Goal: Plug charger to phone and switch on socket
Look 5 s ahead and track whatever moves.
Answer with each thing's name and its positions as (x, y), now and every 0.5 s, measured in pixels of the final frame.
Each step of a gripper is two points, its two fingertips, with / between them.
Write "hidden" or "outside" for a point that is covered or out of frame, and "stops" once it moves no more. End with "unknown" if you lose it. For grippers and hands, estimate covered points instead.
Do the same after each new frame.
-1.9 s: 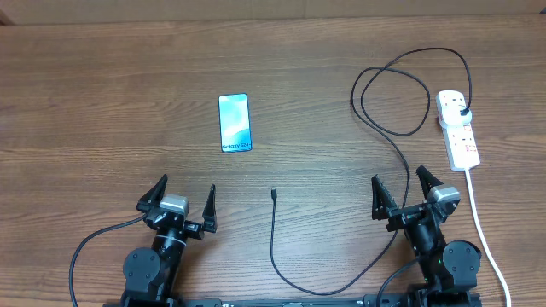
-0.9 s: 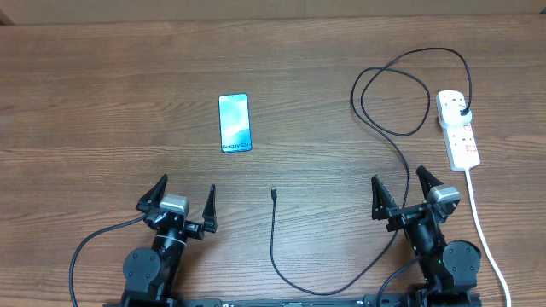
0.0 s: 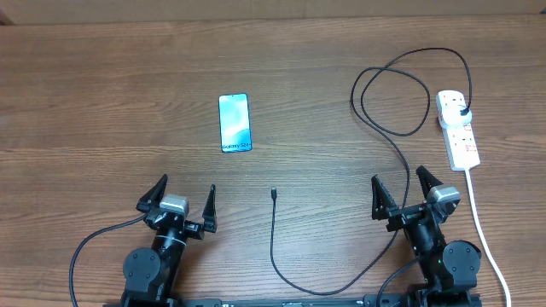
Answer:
robot's left gripper: (167, 177)/(212, 186) (167, 177)/(212, 186) (167, 177)/(212, 186) (167, 177)/(212, 186) (167, 177)/(212, 186) (167, 177)/(212, 186) (166, 177)/(211, 185) (152, 177)/(199, 181) stops

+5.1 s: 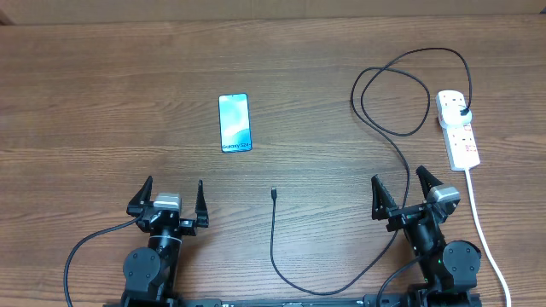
robot's left gripper: (153, 178)/(199, 182) (142, 169)/(193, 171) (119, 169)/(176, 177) (109, 123)/(175, 134) (176, 101)/(224, 100) (203, 119)/(242, 111) (220, 117)/(253, 110) (232, 85)/(261, 80) (232, 85)/(261, 80) (232, 86)/(261, 81) (210, 110)/(243, 104)

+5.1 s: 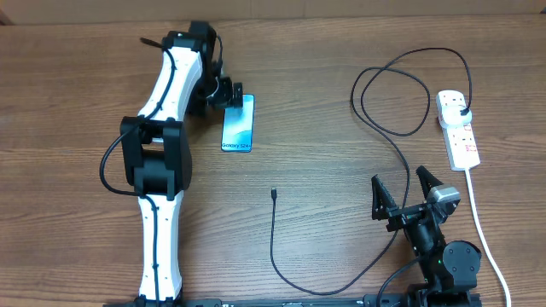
blue-screen smartphone: (238, 123) (238, 123) (238, 123) (239, 129) (240, 141) (241, 152) (242, 156) stops
robot's left gripper: (204, 119)/(239, 113) (217, 132)/(252, 130) (216, 132)/(252, 130) (218, 132)/(254, 134) (221, 141)/(249, 141) (225, 161)/(253, 161) (225, 170)/(262, 170) (229, 149)/(266, 148) (217, 126)/(259, 125) (222, 140)/(261, 139) (223, 156)/(260, 154)

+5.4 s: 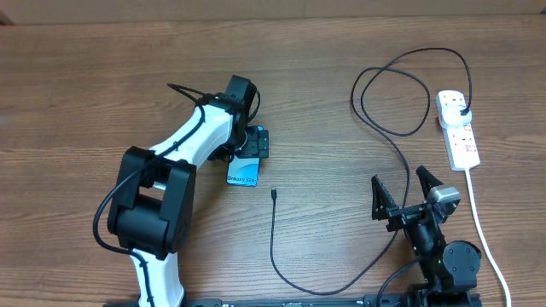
blue-screen smartphone: (245, 155) (245, 155) (245, 155) (245, 155) (246, 155) (247, 155) (248, 153) (248, 151) (250, 154) (253, 163) (253, 163)
robot's left gripper: (223, 155)/(260, 154) (224, 156)/(260, 157) (226, 160)/(263, 164) (226, 164)/(263, 165) (226, 164)/(263, 165) (229, 164)/(260, 164) (223, 170)/(251, 172) (233, 158)/(262, 158) (236, 171)/(264, 172) (232, 168)/(270, 167) (231, 159)/(268, 157)

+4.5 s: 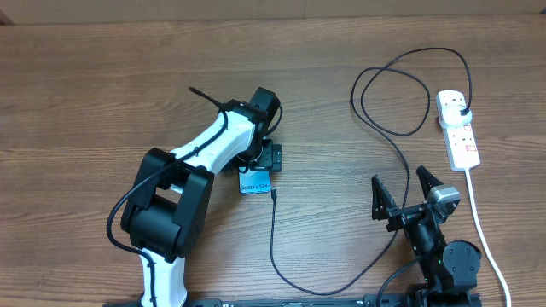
blue-screen smartphone: (253, 163) (253, 163) (253, 163) (254, 167) (256, 174) (258, 180) (264, 183) (270, 185) (277, 187) (281, 186) (283, 184)
robot's left gripper: (232, 168)/(270, 167) (231, 159)/(268, 157) (232, 161)/(269, 156) (233, 162)/(269, 157) (234, 177)/(262, 173) (244, 181)/(271, 173) (256, 187)/(283, 176) (255, 193)/(282, 181) (267, 190)/(291, 178) (271, 189)/(294, 176) (272, 187)/(295, 174)

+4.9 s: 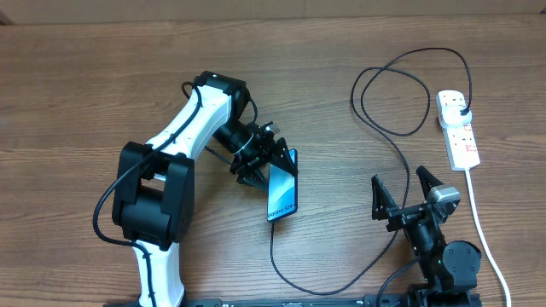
blue-screen smartphone: (282, 185) (284, 182) (288, 174) (294, 170) (304, 172) (321, 195) (323, 201) (323, 201) (323, 201) (322, 201) (304, 194)
robot's left gripper: (272, 187)/(295, 174) (274, 184)/(296, 172) (280, 175)/(300, 164) (290, 171)/(307, 157) (291, 169)/(308, 156) (293, 169)/(310, 157) (266, 171)/(295, 167) (291, 179)/(322, 194) (309, 182)/(339, 207) (306, 187)/(334, 210) (286, 175)/(317, 192)
robot's right gripper: (376, 178)/(418, 168) (362, 189)/(395, 178) (365, 176)/(400, 174) (338, 178)/(359, 185) (300, 190)/(323, 194) (300, 193)/(317, 195) (336, 184)/(378, 196) (419, 163)/(451, 197) (425, 163)/(453, 198) (422, 164)/(451, 200) (403, 163)/(433, 194)

